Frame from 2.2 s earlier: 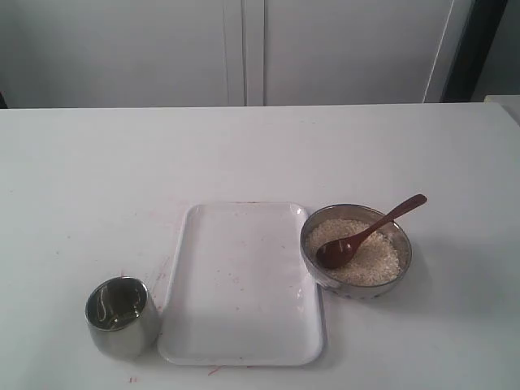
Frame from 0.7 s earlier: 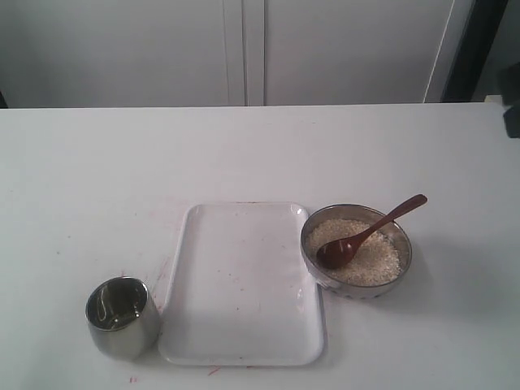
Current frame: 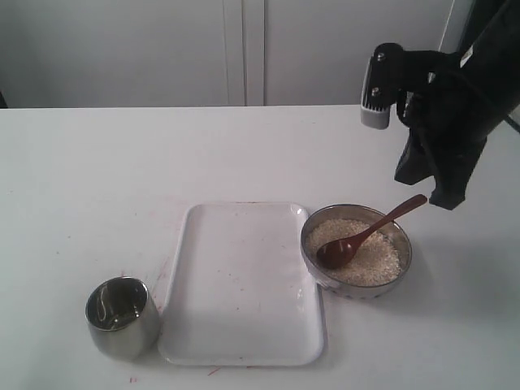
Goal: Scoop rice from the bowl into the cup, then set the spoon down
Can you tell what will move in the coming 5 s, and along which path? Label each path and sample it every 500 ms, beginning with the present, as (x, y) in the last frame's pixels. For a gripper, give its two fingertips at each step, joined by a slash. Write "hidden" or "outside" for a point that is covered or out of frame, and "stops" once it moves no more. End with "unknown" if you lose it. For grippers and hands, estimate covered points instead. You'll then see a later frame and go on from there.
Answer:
brown wooden spoon: (371, 232) (371, 232) (371, 232) (371, 232) (371, 232) (369, 225) (388, 201) (417, 180) (428, 213) (435, 233) hidden
robot's right gripper: (403, 178)/(403, 178) (419, 205)/(408, 174) (437, 224)/(414, 188) (425, 228)/(403, 195) (411, 235)/(395, 206) (408, 234)/(399, 218) (421, 206)/(422, 196) (423, 211)/(437, 207) (484, 285)/(498, 273) (493, 237)/(495, 220) (461, 201)/(457, 187)

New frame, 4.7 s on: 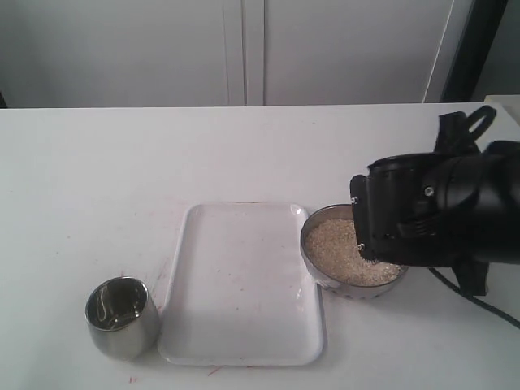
brown wooden spoon: hidden hidden hidden hidden hidden (401, 258) (405, 262) (410, 266) (395, 261) (401, 261) (398, 237)
robot's right gripper: (479, 207)/(477, 192) (455, 205)/(450, 191) (448, 208)/(444, 195) (454, 226)/(451, 213) (433, 257)/(434, 243) (430, 286)/(435, 274) (434, 283)/(441, 271) (436, 297)/(445, 285) (426, 290)/(436, 279) (423, 298)/(434, 287) (443, 283)/(453, 270)

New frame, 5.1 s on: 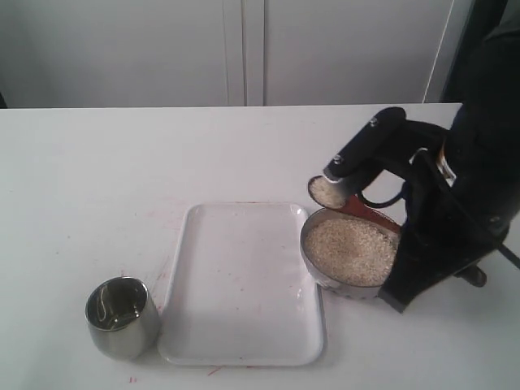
brown wooden spoon: (397, 231) (276, 235) (197, 298) (175, 318) hidden hidden hidden hidden hidden (171, 252) (168, 245)
robot's right gripper: (425, 269)/(435, 256) (309, 263)/(318, 248) (218, 349)/(227, 329) (220, 313)/(225, 295) (226, 294)/(228, 277) (229, 275)/(229, 259) (229, 259)/(227, 243) (230, 250)/(226, 235) (228, 224)/(222, 210) (215, 222)/(207, 208) (211, 206)/(202, 193)

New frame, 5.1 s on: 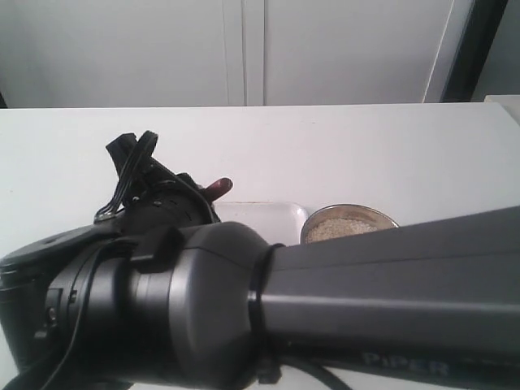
brown wooden spoon: (167, 244) (165, 247) (167, 247) (209, 266) (262, 281) (251, 244) (246, 261) (248, 255) (250, 258) (250, 272) (245, 268)
robot's right gripper: (207, 207)/(198, 194) (205, 211)/(196, 198) (203, 199)/(194, 186) (248, 236)/(263, 226) (260, 325)/(276, 320) (242, 282)/(257, 281) (239, 298)/(253, 297) (231, 290)/(244, 289) (247, 290)/(260, 289) (250, 309)/(263, 309) (248, 303)/(261, 303)

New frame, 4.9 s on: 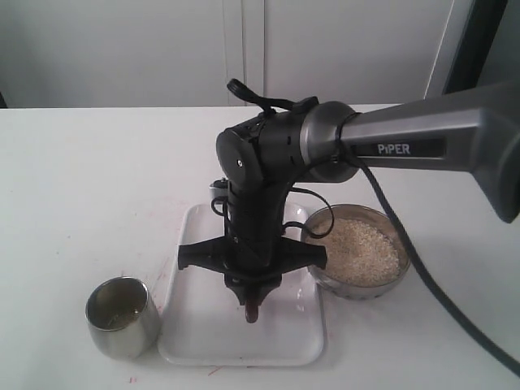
brown wooden spoon: (245, 266) (246, 279) stops
robot's right gripper: (244, 299)/(257, 299) (241, 302)/(265, 301) (244, 280)/(270, 275) (339, 274)/(339, 274) (478, 378)/(479, 378) (502, 314)/(502, 313) outside outside outside outside outside

